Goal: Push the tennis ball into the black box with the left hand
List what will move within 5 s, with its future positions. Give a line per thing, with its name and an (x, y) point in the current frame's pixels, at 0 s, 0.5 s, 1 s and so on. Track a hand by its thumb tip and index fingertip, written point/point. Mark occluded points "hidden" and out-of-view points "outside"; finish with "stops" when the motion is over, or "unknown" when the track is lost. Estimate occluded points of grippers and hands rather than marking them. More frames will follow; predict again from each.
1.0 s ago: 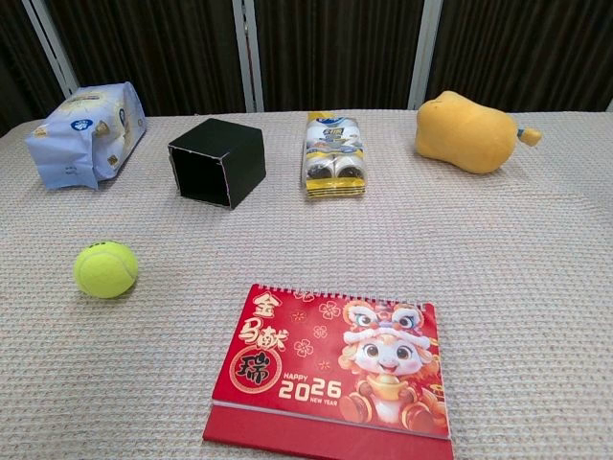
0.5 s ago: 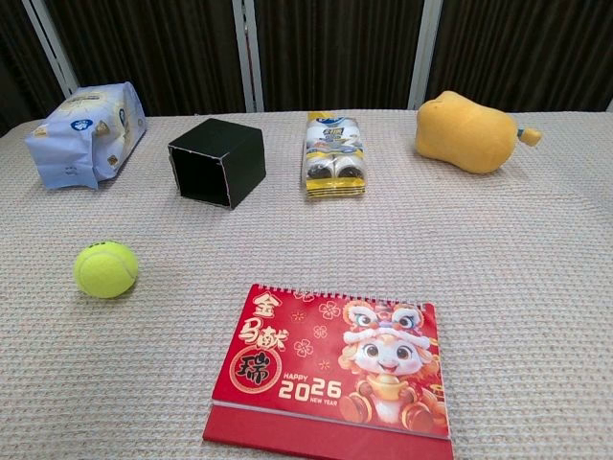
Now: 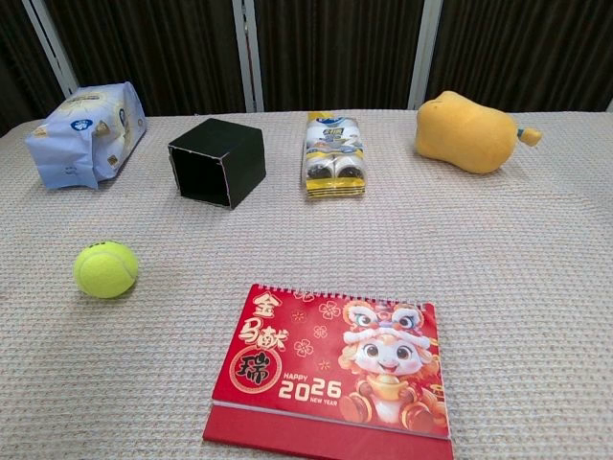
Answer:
yellow tennis ball: (106, 269) (106, 269) (106, 269) (117, 256) (133, 241) (148, 225) (174, 210) (190, 207) (203, 206) (211, 203) (217, 196)
left robot hand: outside (37, 324)/(32, 308) (65, 339)/(62, 322) (80, 322)/(84, 302) (99, 303)/(105, 283) (107, 273)/(118, 251) (123, 258)/(146, 227) (138, 253)/(163, 219) (150, 250)/(176, 214) (171, 256)/(197, 222) (196, 259)/(222, 221)

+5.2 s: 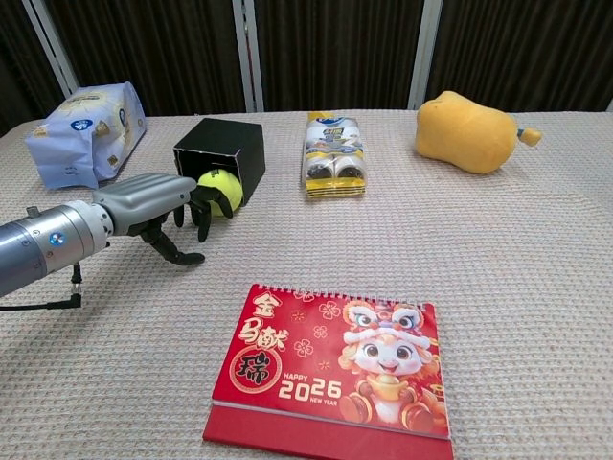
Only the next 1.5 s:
yellow tennis ball: (219, 193) (222, 174) (212, 162) (210, 159)
left robot hand: (204, 258)/(231, 217) (200, 229)/(226, 185) (187, 225)/(213, 174) (178, 227)/(206, 167)

